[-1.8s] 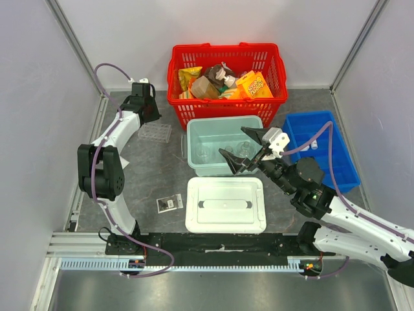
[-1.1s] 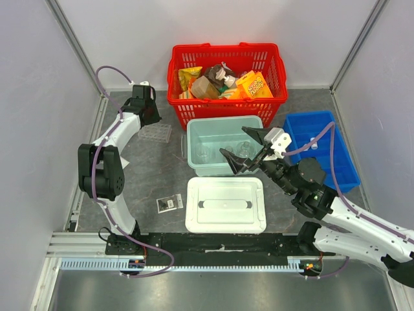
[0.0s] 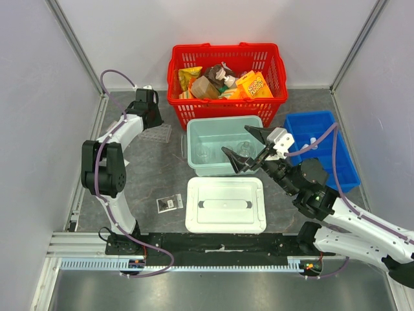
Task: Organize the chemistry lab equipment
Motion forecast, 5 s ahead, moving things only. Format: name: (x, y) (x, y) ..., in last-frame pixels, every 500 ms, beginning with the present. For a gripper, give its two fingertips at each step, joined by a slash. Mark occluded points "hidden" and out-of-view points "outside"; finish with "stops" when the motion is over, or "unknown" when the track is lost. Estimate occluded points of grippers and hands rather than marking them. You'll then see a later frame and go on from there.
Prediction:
robot's left gripper: (158, 123)/(159, 123) (157, 124)/(160, 123) (149, 117)/(159, 113) (119, 151)/(127, 144) (110, 168)/(117, 159) (111, 177)/(117, 167) stops
robot's right gripper: (223, 146)/(243, 126) (223, 146)/(244, 126) (222, 144)/(243, 126) (196, 155)/(213, 137) (163, 195)/(169, 174) (167, 210)/(167, 189) (167, 212)/(165, 192) (166, 210)/(165, 197) (165, 206)/(165, 198) (163, 204)/(163, 197) (164, 208)/(165, 190)

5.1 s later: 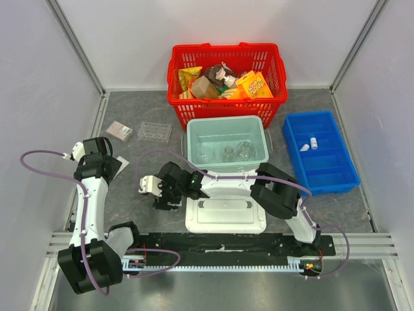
small clear bag with dark contents: (169, 200) (169, 199) (169, 199) (168, 195) (164, 187) (189, 166) (265, 142) (317, 147) (324, 157) (321, 161) (320, 163)
robot's left gripper: (111, 174)/(116, 166) (111, 175)/(116, 167) (111, 175)/(116, 167) (111, 175)/(116, 167) (111, 174)/(115, 167) (112, 173)/(116, 166) (115, 173)/(119, 165) (119, 172)/(124, 165) (121, 172)/(126, 165) (120, 172)/(125, 164) (115, 174)/(122, 164)
robot's right gripper: (165, 208)/(165, 190) (169, 206)/(169, 187) (169, 205)/(170, 191) (169, 200)/(169, 194) (167, 197)/(168, 191) (173, 159)/(176, 153) (259, 114)/(266, 111) (319, 149)/(326, 151) (325, 151)/(331, 155) (321, 153)/(329, 162) (324, 133)/(337, 144)

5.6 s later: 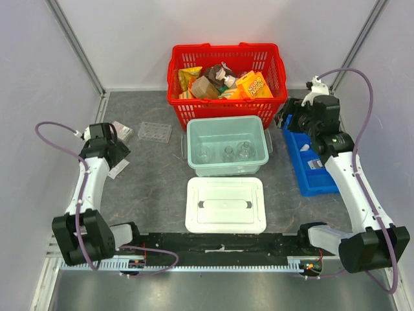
small white packet: (116, 167) (116, 167) (117, 167) (124, 169) (136, 171) (138, 172) (138, 172) (139, 172) (139, 172) stops
robot's left gripper: (111, 166)/(124, 154) (104, 163)/(113, 154) (103, 165)/(109, 161) (111, 173)/(115, 169) (124, 181)/(132, 175) (130, 175)/(143, 167) (130, 177)/(144, 168) (132, 179)/(146, 170) (135, 176)/(146, 169) (137, 177)/(142, 174) (131, 176)/(146, 169)
robot's right gripper: (274, 116)/(292, 118) (261, 118)/(280, 117) (260, 115)/(279, 112) (261, 114)/(281, 111) stops

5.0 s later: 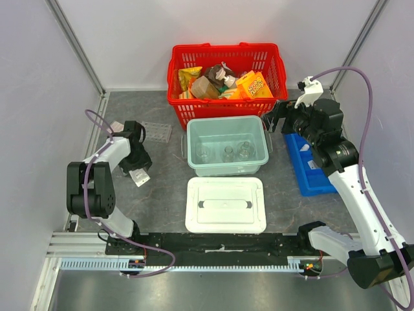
small white packet: (138, 175) (138, 175) (141, 174) (145, 171) (168, 165) (176, 165) (176, 166) (176, 166) (205, 143) (275, 143) (319, 155)
robot's left gripper: (132, 176)/(146, 170) (132, 181)/(147, 174) (138, 180)/(146, 176) (144, 175)/(149, 172) (169, 171)/(173, 170) (177, 170)/(181, 170) (177, 171)/(181, 171) (176, 171)/(181, 171) (170, 163)/(185, 165) (164, 164)/(181, 166) (162, 164)/(179, 167)
robot's right gripper: (262, 116)/(283, 113) (262, 116)/(283, 113) (261, 116)/(282, 113) (257, 120)/(277, 117) (219, 139)/(232, 137) (184, 157)/(194, 155) (173, 152)/(181, 150) (174, 153)/(174, 153) (206, 128)/(206, 128) (297, 123)/(297, 123) (333, 145)/(333, 145)

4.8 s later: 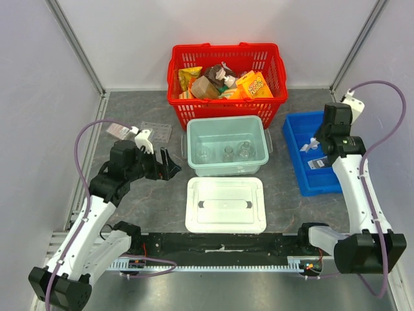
small white packet: (312, 144) (319, 159) (317, 163) stops
robot's left gripper: (164, 165)/(180, 167) (161, 164)/(178, 167) (159, 164)/(176, 166) (164, 173)/(177, 171) (173, 194)/(183, 190) (180, 202)/(188, 200) (183, 210)/(190, 209) (189, 210)/(190, 210) (184, 213)/(184, 213) stops
robot's right gripper: (326, 134)/(326, 134) (332, 152)/(332, 152) (326, 154)/(333, 159) (320, 142)/(329, 148) (311, 135)/(323, 139) (309, 134)/(321, 138) (309, 134)/(321, 138) (307, 134)/(319, 138) (304, 136)/(317, 139) (282, 161)/(296, 164) (264, 185)/(274, 189)

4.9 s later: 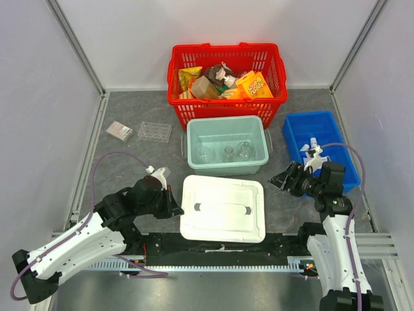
white plastic lid: (223, 209) (224, 208) (227, 199) (232, 173) (243, 144) (252, 141) (252, 141) (252, 139) (252, 137) (240, 123) (228, 111)
robot's left gripper: (183, 211)/(183, 211) (184, 211)/(184, 211) (184, 209)/(184, 209) (173, 188)/(184, 186) (169, 166)/(184, 163) (190, 158)/(201, 154) (213, 156)/(221, 148) (224, 151)/(229, 140) (234, 144)/(235, 138) (227, 129)/(227, 129) (215, 119)/(215, 119)
robot's right gripper: (267, 180)/(277, 184) (257, 187)/(265, 191) (255, 185)/(257, 186) (266, 147)/(267, 145) (273, 137)/(274, 133) (276, 157)/(278, 154) (275, 159)/(276, 156) (273, 156)/(274, 153) (270, 152)/(271, 149) (264, 164)/(267, 145) (258, 155)/(265, 127)

